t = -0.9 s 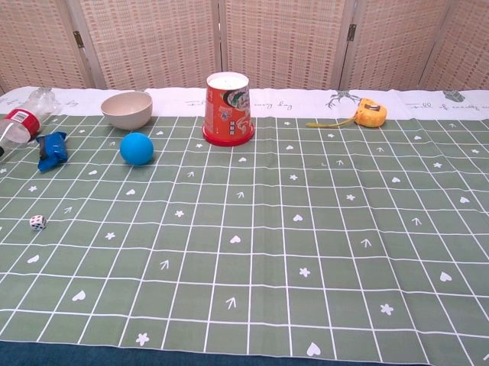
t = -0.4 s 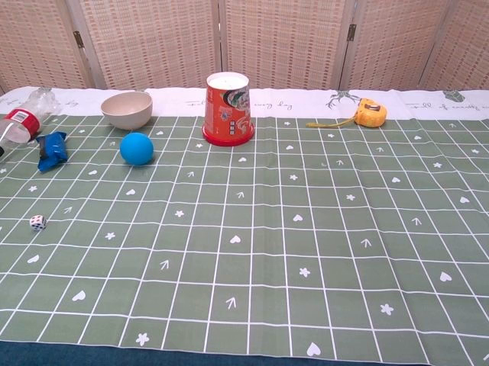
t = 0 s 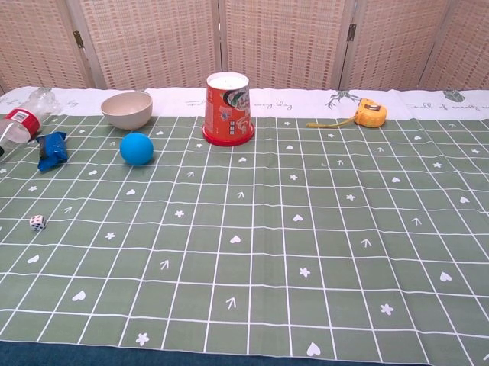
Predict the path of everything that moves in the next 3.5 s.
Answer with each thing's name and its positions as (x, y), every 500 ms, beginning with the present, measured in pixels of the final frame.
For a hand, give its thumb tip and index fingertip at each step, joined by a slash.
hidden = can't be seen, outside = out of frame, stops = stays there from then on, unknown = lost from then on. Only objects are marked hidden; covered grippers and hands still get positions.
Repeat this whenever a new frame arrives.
white die: (38, 223) (38, 223) (38, 223) (38, 223) (38, 222) (38, 222) (51, 209) (89, 155)
robot hand: outside (24, 188)/(44, 156) (46, 222)/(63, 192) (42, 225)/(53, 205) (40, 226)/(46, 213) (38, 226)/(42, 215) (51, 214)/(55, 202) (82, 156)/(92, 138)

